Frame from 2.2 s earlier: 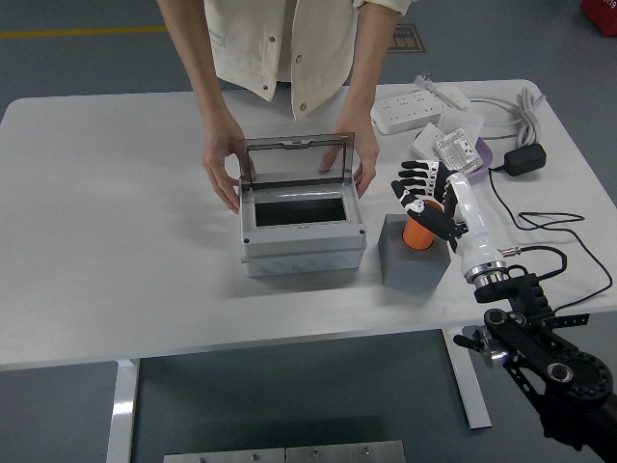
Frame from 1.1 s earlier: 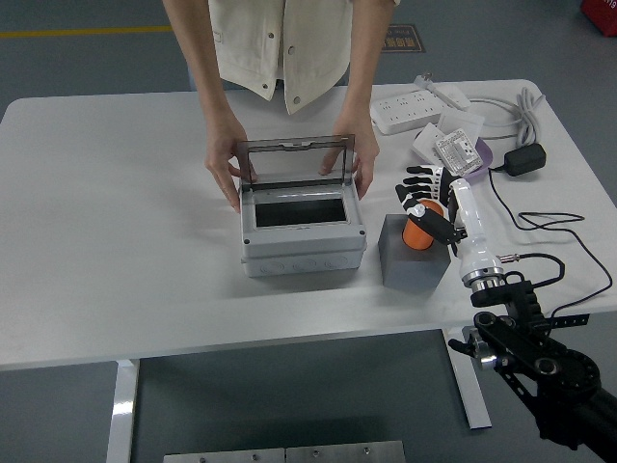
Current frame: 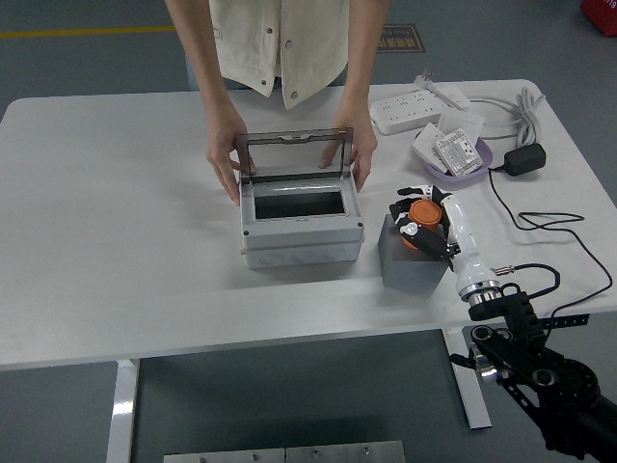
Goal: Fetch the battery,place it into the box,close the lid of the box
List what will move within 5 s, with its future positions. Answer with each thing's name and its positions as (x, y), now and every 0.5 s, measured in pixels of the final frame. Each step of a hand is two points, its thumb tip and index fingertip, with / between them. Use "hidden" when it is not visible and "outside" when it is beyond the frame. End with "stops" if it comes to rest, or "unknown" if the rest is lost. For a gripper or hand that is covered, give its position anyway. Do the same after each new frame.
orange cylindrical battery: (421, 225) (422, 225) (421, 225) (420, 214) (400, 193) (354, 180) (323, 179) (311, 177) (305, 185) stops
robot hand: (391, 206)/(397, 192) (407, 213)/(399, 196) (405, 214)/(396, 202) (401, 199)/(393, 186) (374, 183)/(366, 169) (322, 185)/(314, 168) (292, 188)/(284, 167) (280, 185)/(273, 168) (274, 194)/(268, 176) (275, 194)/(269, 176) (270, 192)/(267, 176)

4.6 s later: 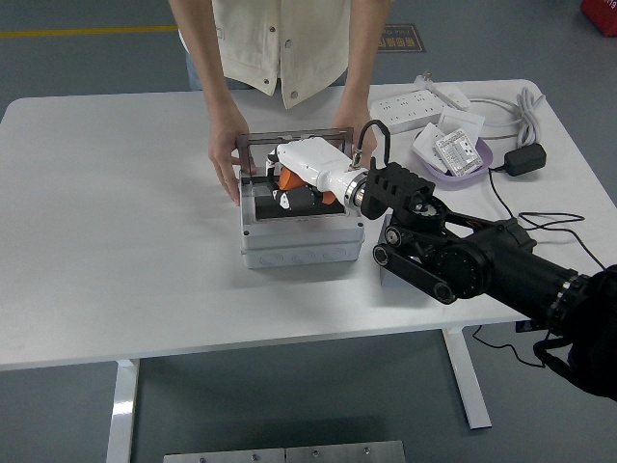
orange cylindrical battery: (308, 185) (308, 189) (318, 190) (323, 193) (306, 206) (281, 205) stops
transparent hinged lid: (295, 154) (295, 154) (295, 154) (295, 154) (295, 154) (295, 154) (295, 155) (296, 163) (299, 186) (301, 198) (301, 199)
robot hand: (276, 194)/(269, 176) (268, 191)/(266, 176) (254, 190)/(258, 166) (243, 181)/(251, 150) (252, 145)/(258, 117) (268, 128)/(279, 96) (264, 154)/(275, 120) (261, 181)/(269, 148) (261, 207)/(271, 172) (272, 208)/(285, 172) (314, 159)/(325, 123)
human hand on the right: (322, 166)/(358, 191) (322, 166)/(358, 191) (348, 168)/(376, 188) (359, 168)/(380, 192) (324, 161)/(338, 211) (329, 152)/(357, 189) (327, 164)/(356, 187) stops

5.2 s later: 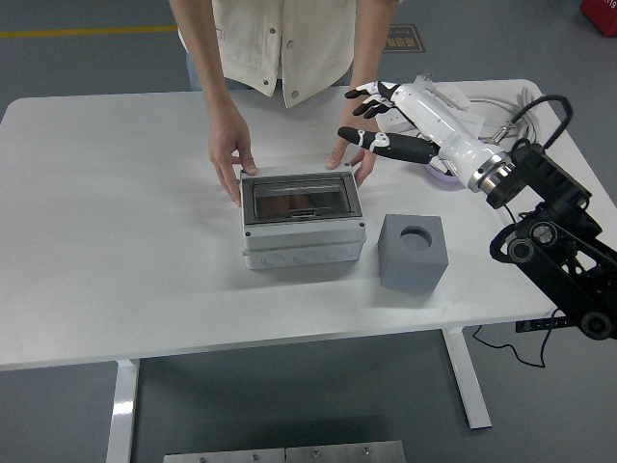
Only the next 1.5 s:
transparent hinged lid: (301, 199) (301, 199) (302, 200) (273, 41)
light grey box cover: (302, 211) (302, 211) (303, 212) (271, 58)
robot hand: (338, 131)/(346, 95) (457, 137)/(459, 118) (485, 146)/(474, 138) (526, 241)/(486, 133)
human hand on the left: (254, 174)/(240, 205) (254, 174)/(240, 205) (254, 187)/(239, 231) (201, 43)/(202, 66)
human hand on the right: (330, 167)/(356, 187) (329, 167)/(357, 188) (322, 174)/(365, 213) (292, 35)/(354, 89)

